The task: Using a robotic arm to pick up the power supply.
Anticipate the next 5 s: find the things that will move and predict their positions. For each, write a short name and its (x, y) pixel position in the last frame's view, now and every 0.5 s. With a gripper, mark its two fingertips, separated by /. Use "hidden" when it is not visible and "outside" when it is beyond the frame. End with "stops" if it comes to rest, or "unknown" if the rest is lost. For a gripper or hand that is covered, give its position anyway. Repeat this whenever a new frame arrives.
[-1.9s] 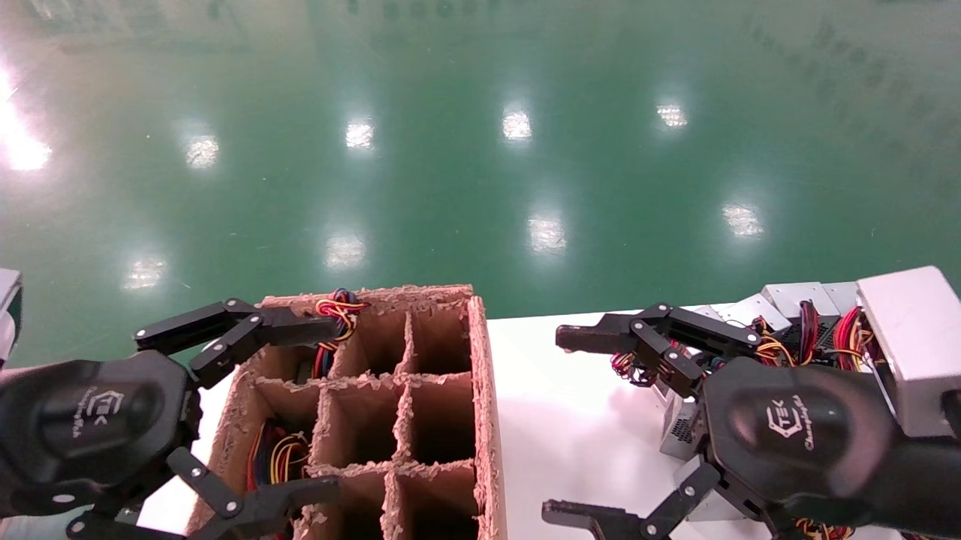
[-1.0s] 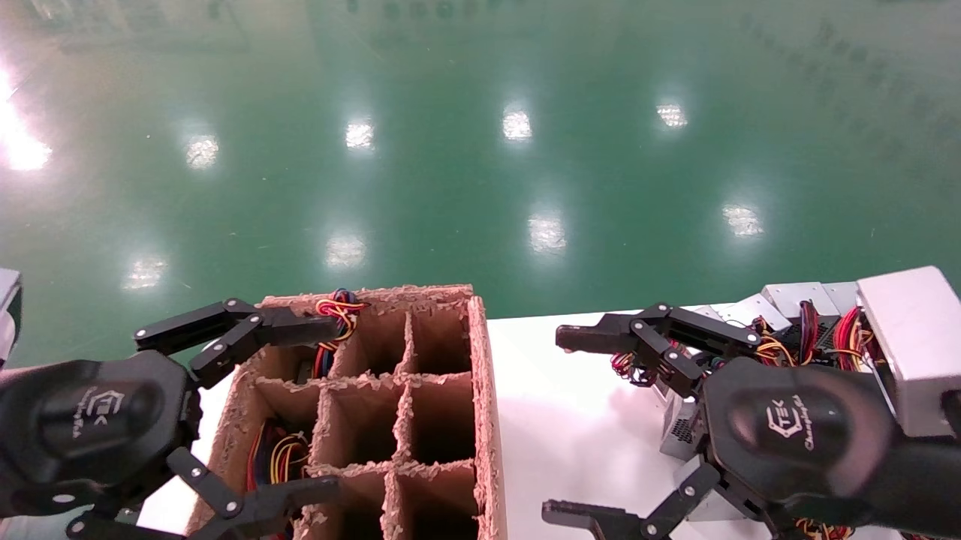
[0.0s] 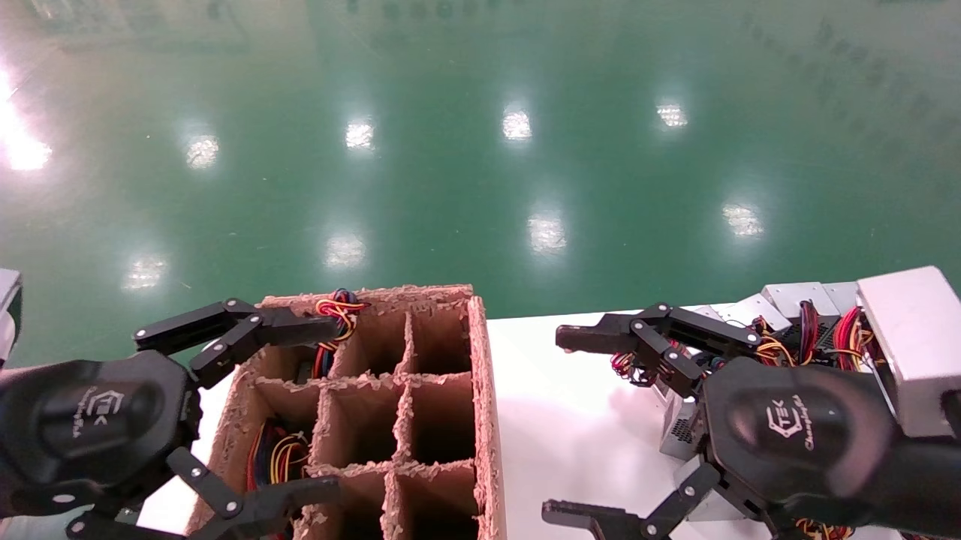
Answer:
robot's left gripper: (275, 487)/(278, 347) (275, 487)/(278, 347) (275, 487)/(278, 347) (275, 487)/(278, 347) (281, 479)/(283, 352) (296, 451)/(296, 368) (305, 421)/(304, 392) (306, 409)/(306, 402) stops
robot's right gripper: (556, 487)/(565, 358) (556, 487)/(565, 358) (556, 487)/(565, 358) (556, 487)/(565, 358) (556, 487)/(565, 358) (544, 473)/(557, 352) (453, 389)/(483, 312) (356, 346)/(389, 282) (331, 348)/(358, 288) (330, 352)/(346, 308) (338, 336)/(344, 319)

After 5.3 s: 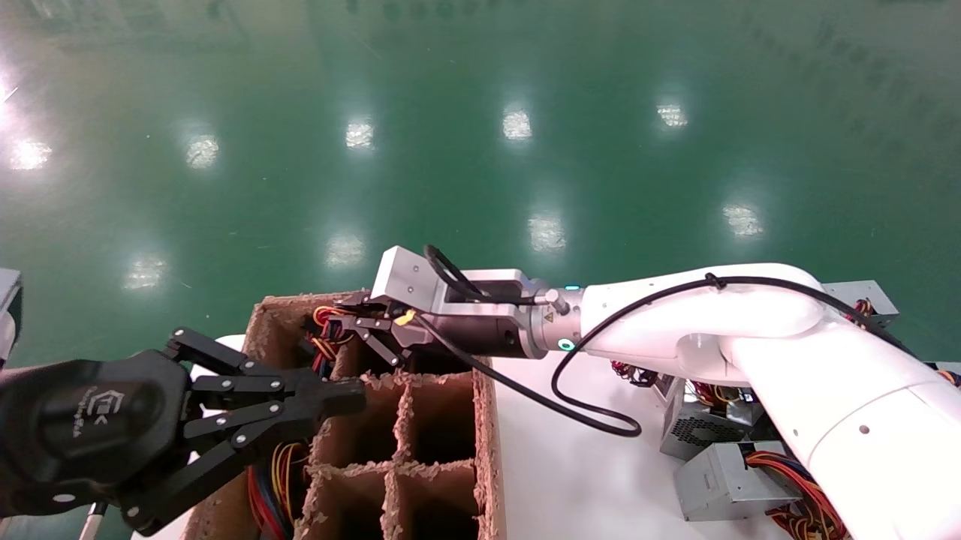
grey power supply with coloured cables: (317, 349) (311, 338) (304, 292) (370, 282) (483, 308) (596, 334) (623, 416) (651, 445) (667, 454) (671, 457) (673, 460)
robot's right gripper: (339, 327)/(342, 318) (332, 289)/(335, 283) (311, 176)/(316, 171) outside (568, 18)/(573, 15) (665, 195)/(668, 193) (682, 319)/(685, 317) (719, 363)/(722, 361) (760, 388)/(762, 386) (769, 405)/(772, 403) (760, 390)/(768, 383)

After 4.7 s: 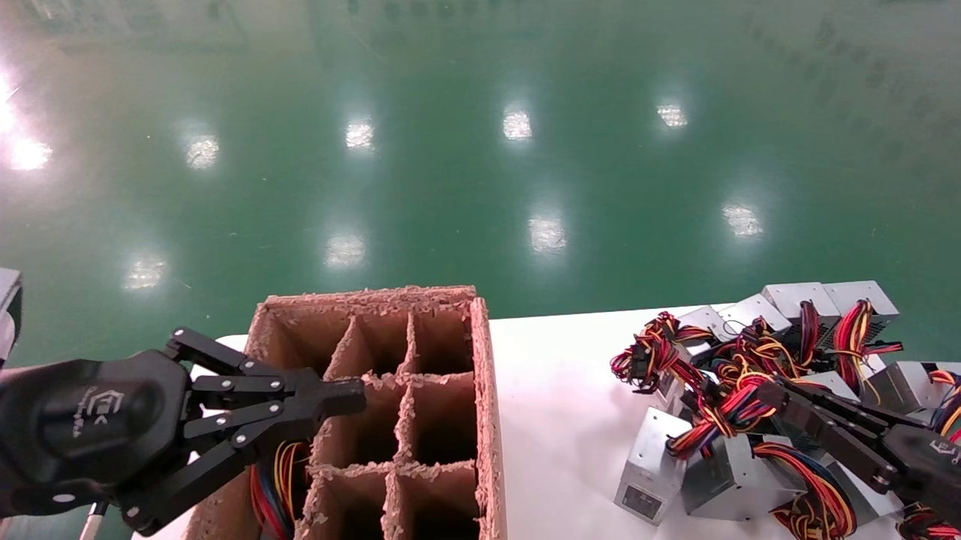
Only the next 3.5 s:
robot's left gripper: (306, 409)/(306, 402) (306, 409)/(306, 402) (306, 409)/(306, 402) (305, 419)/(305, 393) (297, 447)/(297, 370) (281, 477)/(283, 351) (275, 486)/(277, 346) (274, 486)/(277, 346)
robot's right gripper: (767, 403)/(771, 401) (756, 377)/(769, 366) (713, 371)/(735, 338) (661, 392)/(682, 327) (609, 429)/(626, 334) (564, 477)/(575, 353) (553, 492)/(562, 360) (555, 488)/(565, 358)

